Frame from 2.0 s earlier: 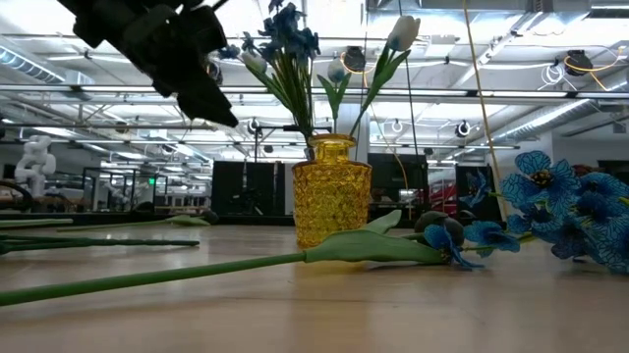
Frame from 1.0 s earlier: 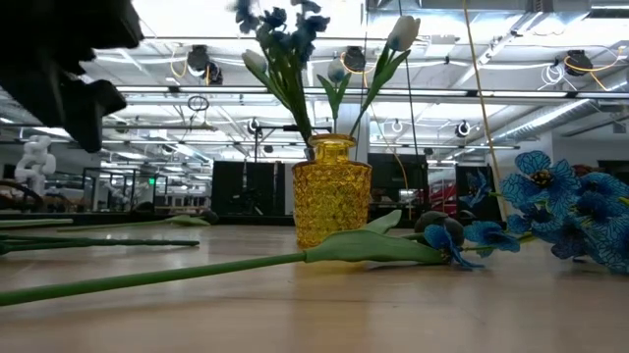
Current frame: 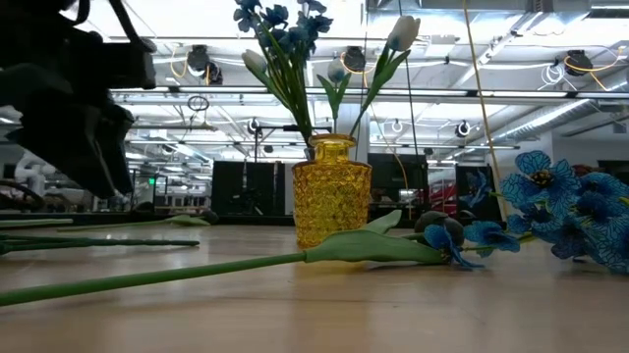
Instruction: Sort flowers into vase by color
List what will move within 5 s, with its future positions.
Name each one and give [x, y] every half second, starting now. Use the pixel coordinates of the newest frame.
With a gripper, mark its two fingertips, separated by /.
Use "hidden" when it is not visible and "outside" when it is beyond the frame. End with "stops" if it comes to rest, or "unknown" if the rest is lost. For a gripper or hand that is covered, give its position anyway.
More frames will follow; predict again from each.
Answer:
blue flower bunch: [562, 216] [562, 216] [562, 217] [559, 221] [554, 226] [550, 208] hidden hidden hidden hidden hidden
black tulip with long green stem: [285, 258] [285, 258] [285, 258] [285, 258] [283, 258] [274, 256] stops
robot's left gripper: [129, 191]/[108, 197] [142, 173]/[113, 170] [155, 163]/[130, 159] [160, 160]/[132, 160] [160, 160]/[132, 160] [161, 160]/[134, 160] [163, 158]/[136, 159] [187, 124]/[157, 112] outside outside outside

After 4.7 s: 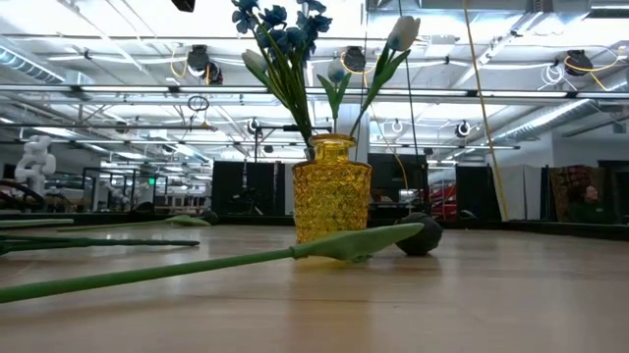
blue flower bunch: hidden hidden hidden [236, 12] [230, 19] [228, 20] stops
robot's left gripper: outside outside outside [244, 3]/[244, 2] [234, 14]/[234, 14] [233, 15]/[233, 14] [227, 8]/[227, 7] [227, 4]/[226, 3] [227, 5]/[226, 4] [225, 1]/[225, 0] [232, 6]/[232, 5]

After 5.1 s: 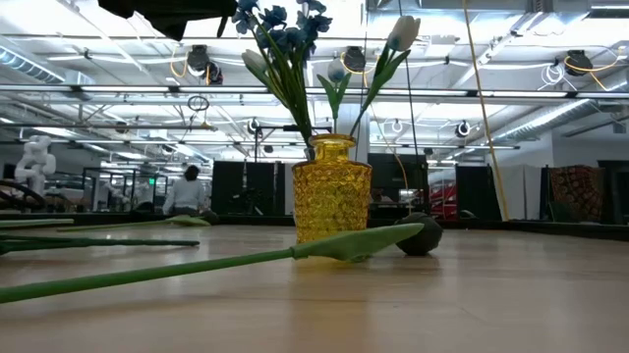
blue flower bunch: [225, 17] [225, 17] [280, 3] [340, 3] [359, 18] [343, 21] [343, 22] [342, 19] [332, 28] [328, 39] [329, 49]
robot's left gripper: [232, 6]/[231, 5] [237, 13]/[232, 5] [193, 39]/[168, 11] [22, 122]/outside [43, 119]/outside [60, 141]/outside [66, 147]/[3, 129] [92, 132]/[39, 115] [103, 130]/[54, 114] stops
robot's right gripper: outside outside outside outside outside outside outside outside [327, 3]/[327, 3] [318, 32]/[318, 33] [319, 41]/[320, 42]

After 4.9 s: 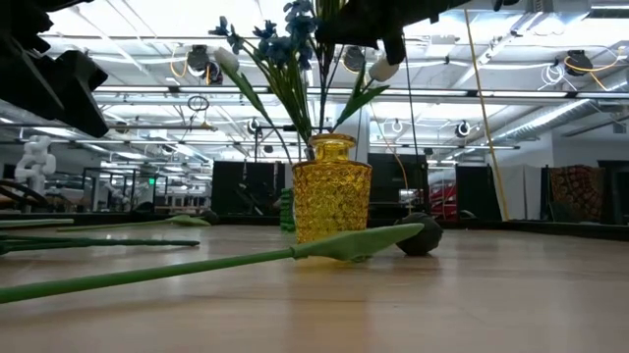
blue flower bunch: [328, 47] [332, 57] [339, 67] [342, 69] stops
blue flower bunch: [59, 243] [59, 243] [59, 243] [59, 243] [59, 243] [59, 243] [59, 243] [55, 243] [51, 241] [44, 211] [52, 115]
green leafy tulip stem: [31, 224] [31, 224] [31, 224] [31, 224] [31, 224] [31, 224] [31, 224] [27, 224] [24, 226] [47, 233] [60, 226]
robot's left gripper: [102, 133]/[53, 116] [102, 133]/[53, 116] [102, 133]/[53, 116] [111, 130]/[69, 115] [170, 100]/[163, 101] [154, 129]/[139, 109] [15, 165]/outside outside outside outside outside
robot's right gripper: [319, 38]/[319, 39] [318, 45]/[327, 57] [332, 46]/[348, 66] [350, 44]/[364, 64] outside/[381, 21] outside outside outside outside outside outside

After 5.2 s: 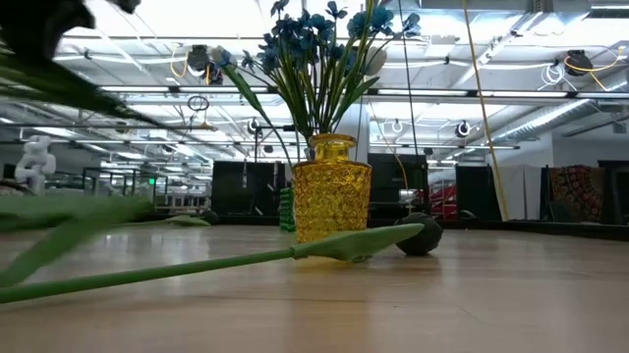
blue flower bunch: [54, 83] [77, 86] [89, 58] [102, 22] [176, 15] [221, 11] hidden [301, 7] hidden [69, 12] hidden
green leafy tulip stem: [64, 224] [78, 238] stops
robot's left gripper: [30, 82]/[28, 81] [86, 94]/[84, 94] [64, 88]/[62, 87] [59, 27]/[57, 24] outside outside outside outside outside outside outside
robot's right gripper: outside outside outside outside outside outside outside outside outside outside [235, 19]/[235, 20]

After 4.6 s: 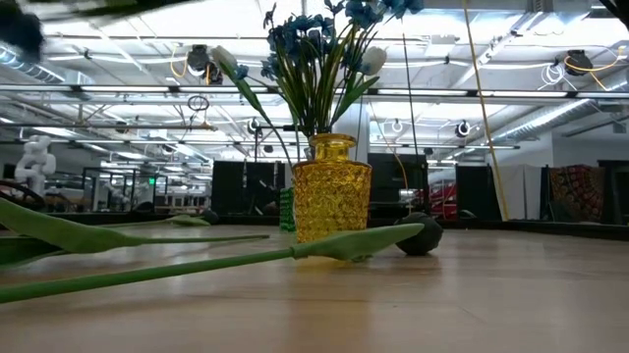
blue flower bunch: [69, 12] hidden hidden hidden hidden hidden hidden hidden hidden hidden [283, 4]

